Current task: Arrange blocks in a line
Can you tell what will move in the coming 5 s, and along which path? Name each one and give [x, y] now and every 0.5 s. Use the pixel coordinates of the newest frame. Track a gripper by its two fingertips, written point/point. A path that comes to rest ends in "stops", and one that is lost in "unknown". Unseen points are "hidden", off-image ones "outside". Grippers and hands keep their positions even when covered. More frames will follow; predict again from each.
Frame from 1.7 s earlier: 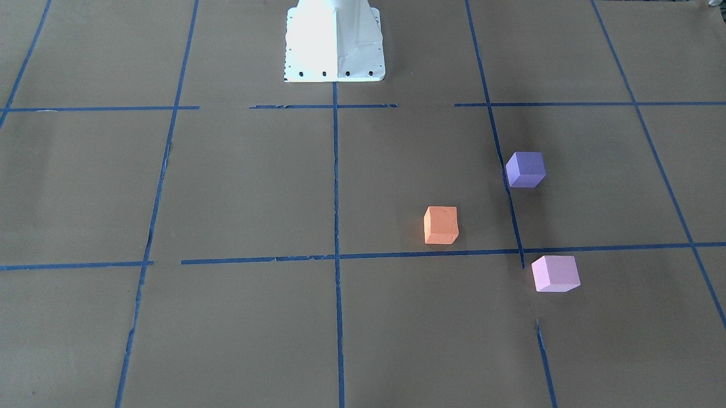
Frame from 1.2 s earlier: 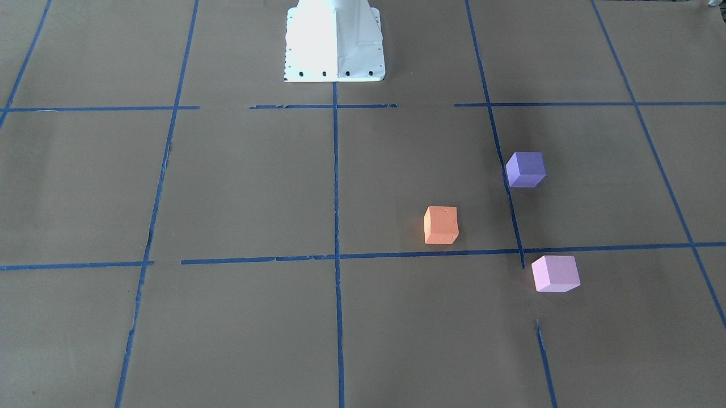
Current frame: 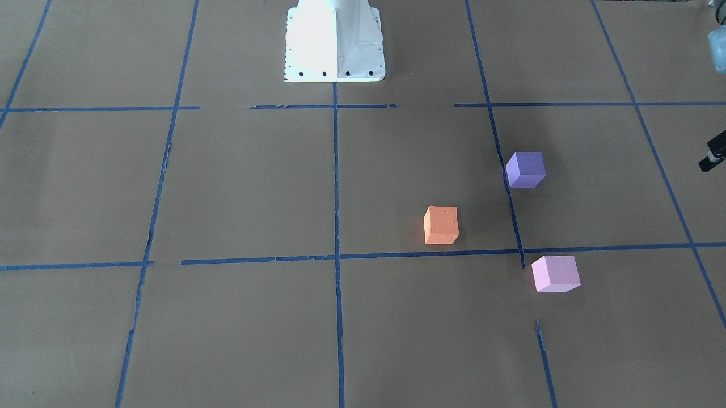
orange block: [441, 224] [441, 224] [441, 224] [441, 224] [441, 224] [441, 224] [441, 224] [441, 224] [440, 225] [448, 224] [490, 217]
robot's left gripper: outside/[701, 170] [618, 202]/[576, 191] [505, 208]/[463, 195] [477, 212]/[435, 202] [464, 210]/[423, 204] [461, 215]/[421, 212] [464, 219]/[424, 216] [460, 225]/[423, 222] [454, 227]/[421, 224] [448, 229]/[425, 227] [475, 226]/[451, 224]

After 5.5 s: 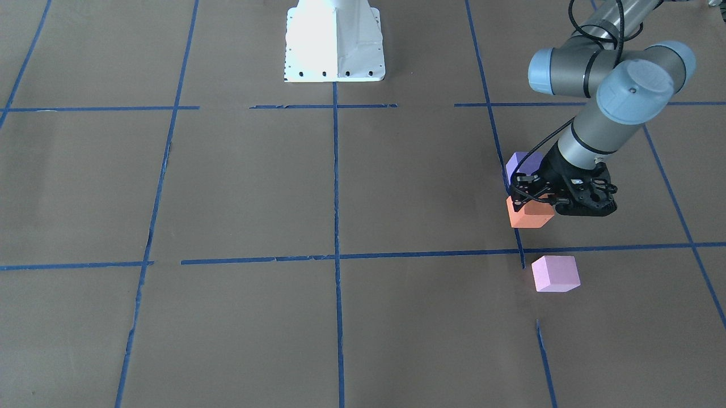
orange block: [530, 210] [542, 212] [554, 214] [554, 219] [551, 222] [548, 223] stops
robot's left gripper: [539, 210]/[515, 209] [563, 207]/[540, 207] [564, 215]/[542, 214] [562, 222]/[541, 222] [558, 225]/[537, 224] [554, 225]/[533, 225] [553, 226]/[532, 225] [551, 225]/[530, 225] [556, 224]/[527, 224] [558, 222]/[522, 220] [598, 204]/[557, 203]

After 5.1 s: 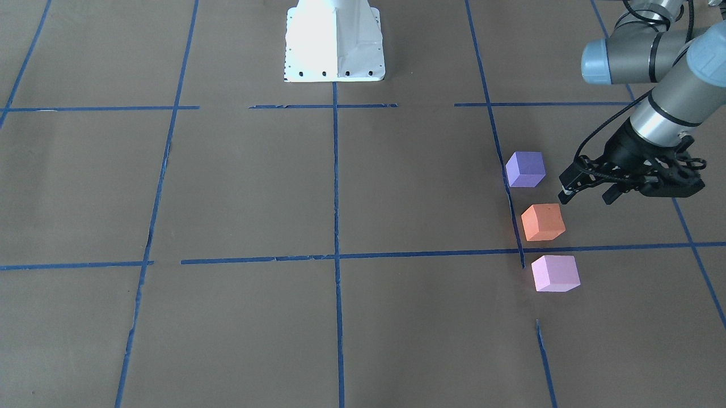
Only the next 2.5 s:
robot's left gripper: [604, 202]/[563, 201] [650, 205]/[603, 200] outside outside outside outside

